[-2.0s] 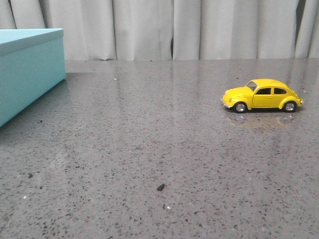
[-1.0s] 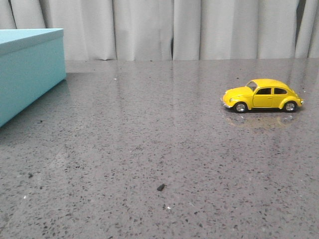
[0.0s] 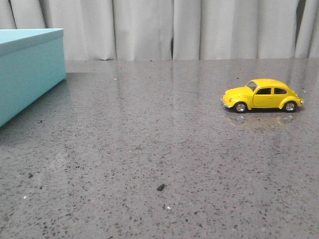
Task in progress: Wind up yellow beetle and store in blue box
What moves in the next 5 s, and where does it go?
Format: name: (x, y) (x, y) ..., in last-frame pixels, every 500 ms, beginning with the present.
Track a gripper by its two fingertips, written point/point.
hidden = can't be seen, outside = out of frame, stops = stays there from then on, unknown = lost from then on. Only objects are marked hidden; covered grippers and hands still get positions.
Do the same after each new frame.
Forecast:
right gripper: outside outside outside outside (283, 38)/(273, 34) (273, 65)/(264, 61) (273, 69)/(264, 65) (272, 73)/(264, 70) (270, 77)/(262, 73) (268, 78)/(260, 74) (264, 80)/(257, 76)

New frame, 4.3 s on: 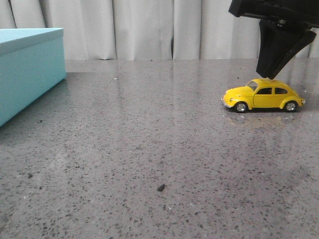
yellow toy beetle car: (263, 96) (262, 96) (261, 96) (261, 96) (261, 96) (261, 96) (261, 96) (263, 96) (279, 96) (307, 95) (286, 95)
right gripper: (269, 78)/(261, 74) (265, 79)/(258, 75) (262, 81)/(255, 77) (260, 82)/(254, 78) (260, 82)/(254, 78) (260, 82)/(254, 78) (260, 82)/(254, 78) (261, 82)/(255, 78) (277, 81)/(270, 78) (306, 80)/(299, 77) (318, 79)/(312, 76)

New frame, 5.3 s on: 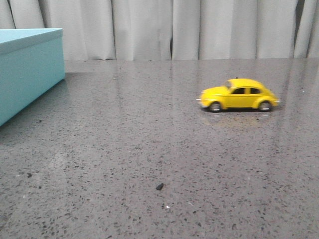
yellow toy beetle car: (239, 95) (108, 97) (65, 98) (65, 98) (65, 98) (65, 98) (65, 98) (65, 98) (65, 98) (64, 98) (67, 89)
left gripper: outside outside outside outside outside (48, 27)/(33, 23) (60, 64)/(61, 48) (60, 86)/(66, 67) (66, 95)/(70, 74) (68, 105)/(70, 87) (69, 102)/(71, 88)

